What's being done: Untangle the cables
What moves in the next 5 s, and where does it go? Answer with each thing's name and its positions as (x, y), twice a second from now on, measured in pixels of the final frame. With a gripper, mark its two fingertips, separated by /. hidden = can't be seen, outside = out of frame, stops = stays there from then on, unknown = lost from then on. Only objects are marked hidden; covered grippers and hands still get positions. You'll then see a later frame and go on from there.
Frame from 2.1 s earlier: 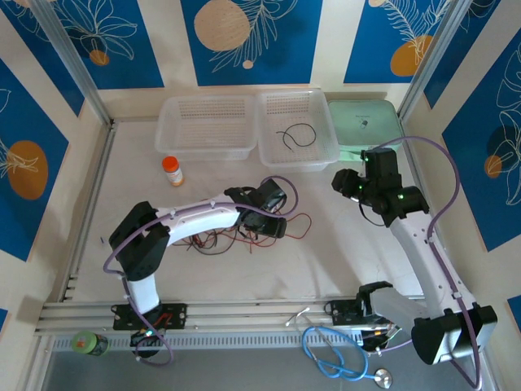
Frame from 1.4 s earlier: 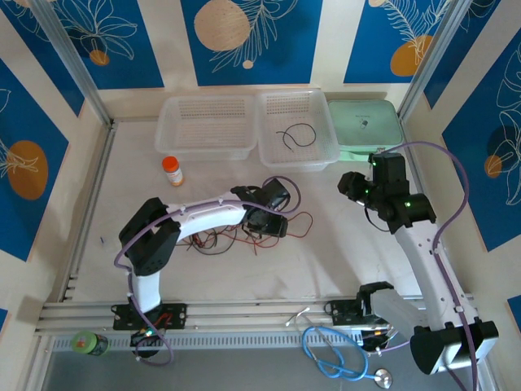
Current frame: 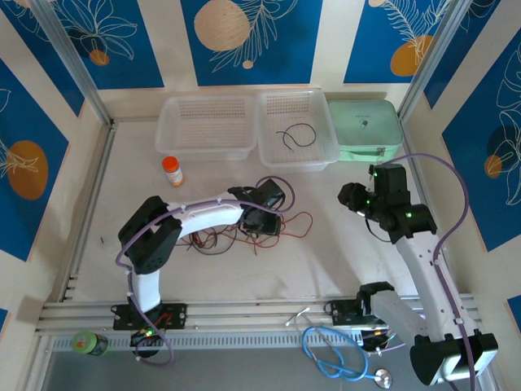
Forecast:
short red cable: (234, 231) (234, 231) (234, 231) (235, 230) (247, 218) (256, 203) (256, 186) (254, 175) (251, 166) (247, 158) (248, 151)
thin red cable: (225, 229) (225, 229) (225, 229) (225, 229) (225, 225) (225, 221) stops
wavy red cable: (277, 229) (277, 229) (277, 229) (277, 229) (276, 226) (274, 221) (272, 215) (275, 218) (280, 224) stops
long red cable: (217, 233) (217, 233) (217, 233) (217, 233) (219, 230) (221, 227) (222, 223) stops
robot's left gripper: (261, 228)/(274, 230) (263, 232)/(274, 233) (264, 228)/(270, 228) (268, 226)/(268, 226) (271, 202)/(271, 202) (267, 192)/(268, 192) (260, 168)/(260, 168) (246, 147)/(247, 147) (232, 133)/(232, 134) (241, 131)/(241, 131) (250, 120)/(251, 120)
robot's right gripper: (345, 194)/(356, 199) (345, 197)/(356, 203) (345, 197)/(356, 203) (337, 203)/(348, 208) (298, 219)/(308, 224) (278, 219)/(288, 226) (267, 215)/(274, 220) (274, 220)/(277, 222) (318, 235)/(321, 238) (279, 227)/(300, 222) (244, 227)/(262, 211)

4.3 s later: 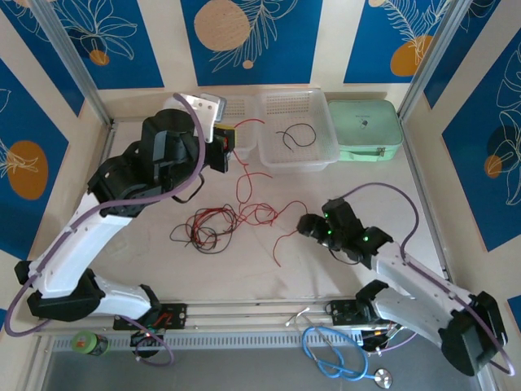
short red cable: (247, 160) (248, 154) (249, 147) (249, 140) (244, 133) (237, 124) (220, 103) (199, 78) (203, 111) (205, 130) (206, 138)
thin red cable: (228, 218) (228, 218) (228, 218) (228, 218) (231, 219) (233, 219) (235, 220) (239, 223) (241, 224) (242, 224) (249, 214)
wavy red cable: (282, 225) (282, 225) (282, 225) (282, 225) (283, 225) (284, 225) (286, 226) (290, 230) stops
long red cable: (225, 224) (225, 224) (225, 224) (225, 224) (229, 225) (232, 227) (235, 228) (239, 230) stops
long black cable: (202, 228) (202, 228) (202, 228) (202, 228) (204, 228) (205, 228) (207, 228) (210, 229) stops
robot's left gripper: (232, 130)/(232, 130) (249, 126)/(250, 126) (251, 113)/(252, 113) (248, 110)/(248, 110) (237, 103)/(237, 103) (202, 77)/(202, 77) (186, 50)/(186, 50) (181, 21)/(181, 21) (193, 52)/(194, 52) (206, 117)/(206, 117) (197, 139)/(212, 137)
robot's right gripper: (304, 225)/(322, 233) (256, 229)/(275, 214) (236, 212)/(256, 197) (246, 196)/(250, 194) (256, 203)/(256, 203) (273, 223)/(274, 223) (282, 233)/(282, 233) (288, 238)/(288, 238) (289, 244)/(289, 243) (285, 241)/(285, 241) (279, 217)/(279, 217)

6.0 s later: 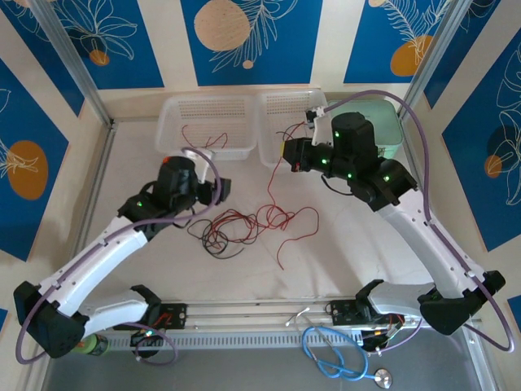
thin red cable: (272, 181) (275, 177) (276, 178) (276, 177) (274, 175) (257, 130) (231, 113) (208, 110) (216, 121) (218, 131) (219, 134)
robot's left gripper: (203, 173)/(226, 180) (250, 190)/(269, 208) (260, 187)/(278, 214) (275, 186)/(285, 201) (271, 183)/(271, 183) (246, 135)/(246, 135) (214, 95)/(215, 95) (207, 94)/(207, 95) (217, 117)/(217, 117) (204, 125)/(227, 128) (186, 92)/(216, 94)
robot's right gripper: (284, 146)/(284, 146) (286, 141)/(286, 141) (285, 144)/(285, 144) (301, 143)/(301, 143) (323, 157)/(323, 157) (309, 199)/(319, 211) (296, 232)/(312, 243) (296, 235)/(311, 246) (297, 236)/(312, 247) (297, 240)/(313, 251) (289, 239)/(306, 250)

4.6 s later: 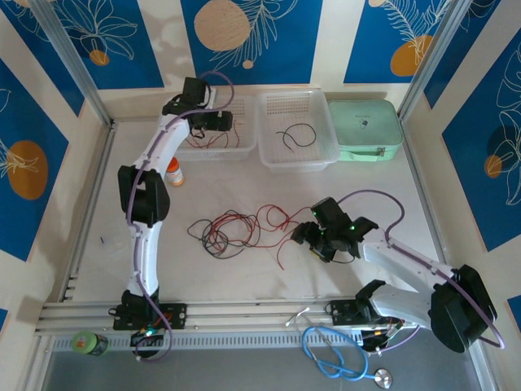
wavy red cable: (293, 228) (293, 228) (293, 228) (293, 228) (292, 223) (290, 216) (287, 205) (285, 196) stops
robot's left gripper: (201, 120)/(227, 122) (183, 98)/(213, 100) (198, 164)/(227, 167) (199, 182)/(229, 186) (197, 181)/(226, 185) (211, 188)/(238, 196) (227, 180)/(251, 198) (250, 174)/(271, 200) (284, 173)/(296, 205) (295, 182)/(297, 185) (289, 177)/(289, 177)
robot's right gripper: (297, 239)/(314, 251) (288, 240)/(304, 250) (280, 242)/(294, 252) (276, 248)/(287, 254) (280, 251)/(281, 251) (284, 215)/(285, 215) (295, 185)/(295, 185) (293, 174)/(293, 174) (290, 181)/(290, 181) (291, 183)/(291, 183) (291, 182)/(293, 177)

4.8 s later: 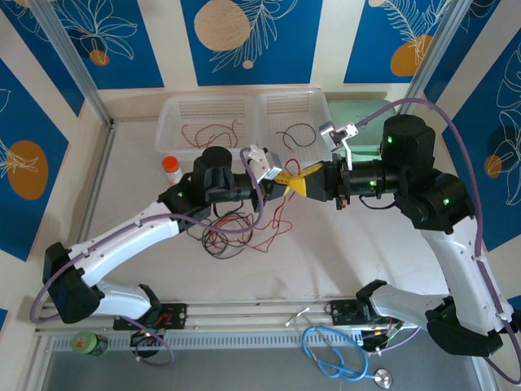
wavy red cable: (285, 194) (281, 194) (277, 195) (273, 192) (272, 186) (256, 170) (241, 155) (229, 127) (220, 117) (217, 127) (215, 132)
long red cable: (247, 230) (246, 228) (245, 227) (243, 226) (250, 226) (253, 226) (256, 227) stops
long black cable: (221, 230) (221, 230) (221, 230) (221, 230) (223, 228) (227, 228) (231, 228) stops
robot's left gripper: (293, 182)/(293, 182) (282, 171)/(282, 171) (276, 167)/(276, 167) (274, 164)/(274, 164) (267, 158)/(267, 158) (233, 142)/(233, 142) (222, 118)/(222, 118) (203, 81)/(204, 81) (201, 86)/(201, 86) (209, 108)/(210, 108) (202, 123)/(227, 126)
robot's right gripper: (291, 181)/(291, 181) (290, 189)/(304, 182) (281, 225)/(300, 214) (261, 228)/(284, 213) (272, 214)/(274, 213) (296, 216)/(296, 216) (298, 224)/(304, 224) (292, 230)/(315, 231) (291, 239)/(306, 241) (288, 238)/(298, 240) (280, 231)/(291, 232)

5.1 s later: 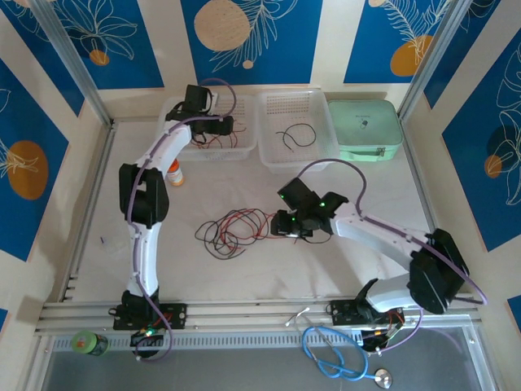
long red cable: (258, 227) (258, 227) (260, 226) (262, 225) (263, 224) (266, 224) (271, 223) stops
long black cable: (232, 228) (232, 228) (237, 219) (247, 199) (257, 182) (266, 169) (275, 158) (285, 141) (297, 116) (303, 103) (299, 98)
curled black cable: (225, 241) (225, 241) (225, 240) (227, 238) (230, 236) (233, 235) (238, 235) (241, 234) stops
robot's left gripper: (203, 122)/(228, 125) (187, 95)/(217, 100) (179, 151)/(208, 152) (197, 183)/(222, 184) (223, 191)/(247, 198) (230, 202)/(253, 210) (244, 198)/(263, 207) (251, 216)/(265, 222) (239, 221)/(253, 227) (234, 207)/(256, 218) (218, 207)/(241, 217)
robot's right gripper: (277, 229)/(287, 230) (264, 229)/(274, 230) (270, 219)/(270, 219) (266, 182)/(266, 182) (273, 166)/(274, 166) (289, 144)/(289, 144) (296, 136)/(296, 136) (304, 115)/(304, 115) (329, 82)/(329, 82) (327, 54)/(327, 54) (305, 75)/(305, 75)

